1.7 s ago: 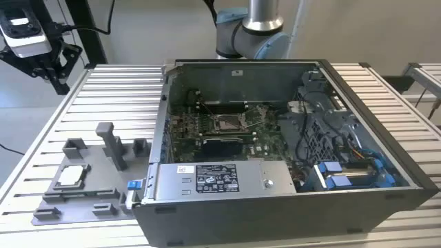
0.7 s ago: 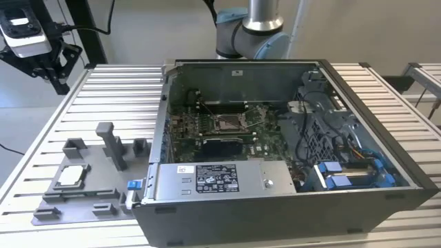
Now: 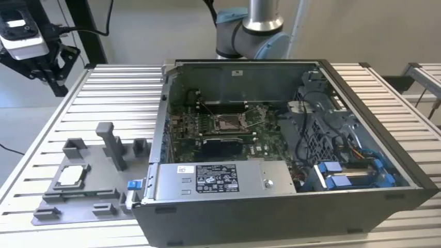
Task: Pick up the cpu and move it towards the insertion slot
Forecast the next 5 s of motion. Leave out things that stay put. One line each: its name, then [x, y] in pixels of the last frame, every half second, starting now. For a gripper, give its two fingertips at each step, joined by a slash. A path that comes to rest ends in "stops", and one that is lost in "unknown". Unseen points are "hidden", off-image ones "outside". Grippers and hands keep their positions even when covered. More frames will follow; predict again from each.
gripper: [60, 89]/[60, 89] [56, 94]/[56, 94] [53, 99]/[53, 99] [50, 102]/[50, 102] [46, 104]/[46, 104] [44, 104]/[44, 104] [44, 104]/[44, 104] [66, 99]/[15, 99] stops

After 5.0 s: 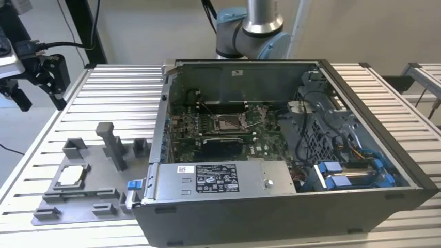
gripper: [66, 99]/[15, 99] [66, 102]/[15, 102] [68, 106]/[17, 106] [69, 108]/[19, 109] [69, 109]/[20, 109] [71, 112]/[22, 113] [72, 116]/[25, 116] [73, 119]/[26, 120] [72, 123]/[26, 123] [74, 126]/[28, 127] [75, 129]/[30, 130]

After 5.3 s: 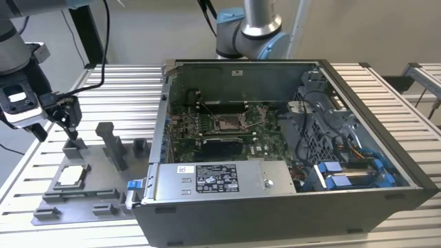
gripper: [76, 131]/[31, 132] [77, 135]/[32, 136] [78, 139]/[34, 140] [79, 143]/[35, 145] [80, 148]/[36, 150] [80, 153]/[37, 155] [81, 155]/[38, 158] [82, 157]/[39, 160] [82, 160]/[40, 163] [83, 162]/[41, 164] [84, 164]/[42, 167]

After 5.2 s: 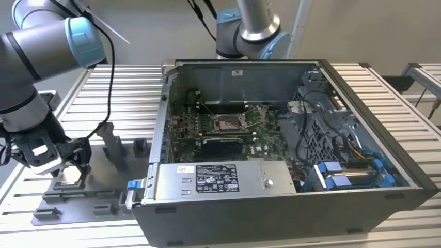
silver square CPU: [71, 175] [71, 175] [71, 175] [71, 175] [71, 175] [71, 175] [70, 174] [70, 174] [68, 172] [63, 165] [57, 158]
gripper: [84, 165]/[43, 168] [84, 167]/[43, 170] [85, 168]/[44, 171] [85, 168]/[44, 171] [85, 168]/[44, 171] [85, 168]/[44, 171] [85, 168]/[44, 171] [67, 173]/[67, 173] [65, 170]/[65, 170] [61, 164]/[61, 164] [57, 158]/[57, 158]

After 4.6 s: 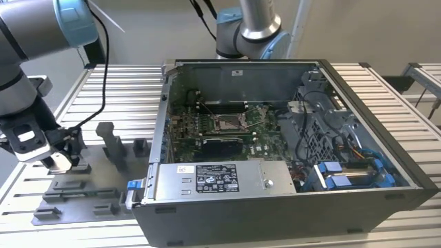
silver square CPU: [61, 164] [56, 157] [50, 150] [45, 144] [38, 136] [32, 129] [25, 121] [18, 112] [20, 111] [26, 110] [39, 110]
gripper: [60, 163]/[60, 163] [56, 157]/[56, 157] [51, 150]/[51, 150] [46, 143]/[46, 143] [41, 135]/[41, 135] [36, 127]/[36, 127] [32, 121]/[32, 121] [25, 112]/[25, 112] [23, 108]/[23, 108] [28, 108]/[28, 108] [41, 108]/[41, 108]

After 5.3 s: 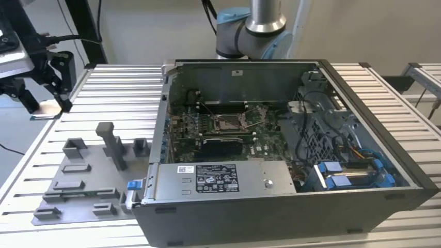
silver square CPU: [47, 110] [59, 109] [72, 108] [86, 107] [100, 107] [114, 106] [126, 106] [138, 105] [154, 105] [166, 105] [178, 104]
gripper: [49, 108]/[49, 108] [61, 107]/[61, 107] [73, 107]/[73, 107] [86, 106]/[86, 106] [100, 106]/[100, 106] [113, 106]/[113, 106] [126, 106]/[126, 106] [139, 106]/[139, 106] [152, 106]/[152, 106] [164, 106]/[164, 106] [176, 106]/[176, 106]

